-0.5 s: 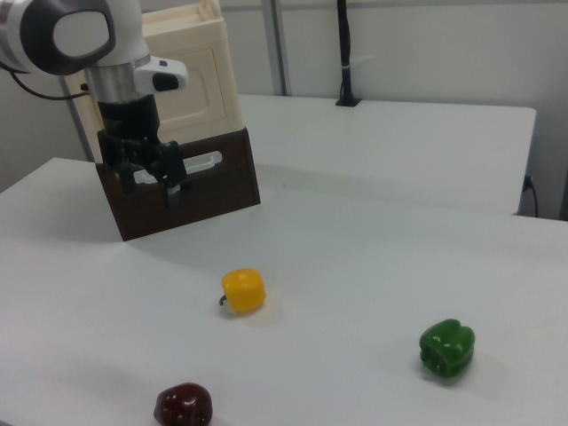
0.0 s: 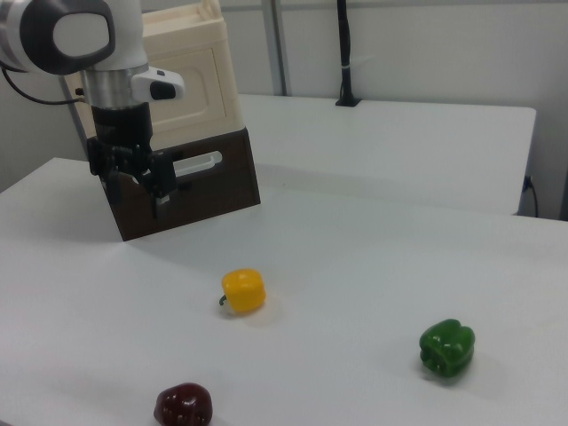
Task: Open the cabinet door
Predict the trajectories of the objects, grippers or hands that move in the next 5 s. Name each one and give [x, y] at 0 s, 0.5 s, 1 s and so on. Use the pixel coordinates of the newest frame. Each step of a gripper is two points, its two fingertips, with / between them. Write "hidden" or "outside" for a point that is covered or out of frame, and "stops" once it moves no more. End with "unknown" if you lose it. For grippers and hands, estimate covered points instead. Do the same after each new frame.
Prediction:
gripper: [159, 217]/[119, 204] [156, 219]/[116, 204] [161, 195]/[119, 179] [151, 142]/[106, 136] [128, 115]/[90, 113] [126, 112]/[94, 112] [123, 114]/[100, 117] [118, 115]/[111, 116] [122, 112]/[110, 114] [124, 111]/[109, 114] [113, 111]/[97, 114]

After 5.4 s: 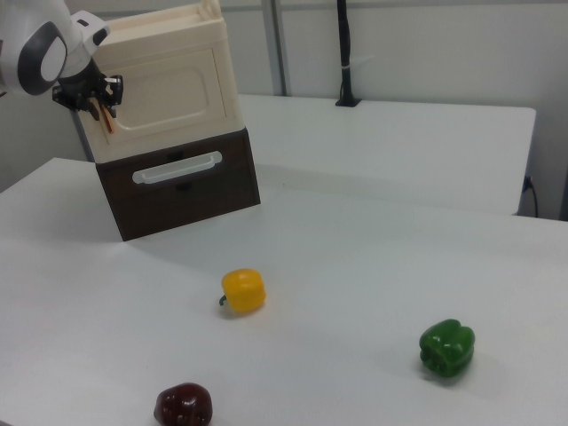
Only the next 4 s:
cream cabinet door with orange handle: [161, 96] [161, 96] [161, 97] [161, 98] [169, 102] [178, 107] [185, 108] [193, 109] [197, 110]
gripper: [114, 114]/[99, 117] [114, 112]/[99, 114] [108, 112]/[102, 114] [108, 116]/[102, 118] [121, 129]/[114, 130] [176, 153]/[141, 154] [208, 174]/[164, 172] [188, 177]/[147, 172] [202, 186]/[159, 177]

